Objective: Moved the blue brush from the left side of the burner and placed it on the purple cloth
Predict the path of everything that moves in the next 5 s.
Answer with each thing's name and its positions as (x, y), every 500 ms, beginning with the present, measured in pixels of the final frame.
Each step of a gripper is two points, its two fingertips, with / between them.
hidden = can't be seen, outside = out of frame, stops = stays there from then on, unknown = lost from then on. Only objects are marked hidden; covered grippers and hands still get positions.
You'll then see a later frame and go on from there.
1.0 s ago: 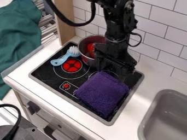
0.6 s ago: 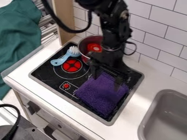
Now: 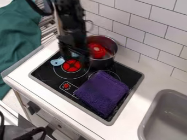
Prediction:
blue brush: (67, 56) (66, 56) (66, 56) (64, 58) (58, 64) (57, 63) (54, 62) (55, 62) (55, 62) (56, 60) (56, 59)
black robot gripper: (66, 60)/(85, 68) (63, 59)/(80, 67) (59, 58)/(74, 66) (59, 58)/(70, 65) (55, 65)/(62, 69) (53, 64)/(58, 66) (73, 69)/(82, 74) (65, 69)/(78, 75) (49, 68)/(65, 73) (45, 66)/(61, 69) (46, 64)/(61, 68)

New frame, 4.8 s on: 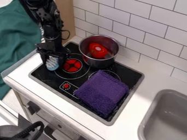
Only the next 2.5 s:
blue brush: (56, 60) (62, 59) (93, 68) (103, 84) (98, 99) (91, 105)
black robot gripper: (46, 65)/(60, 68) (52, 66)/(68, 69) (80, 75)/(101, 81) (89, 86)/(112, 94) (88, 90)/(111, 98) (87, 82)/(112, 89)

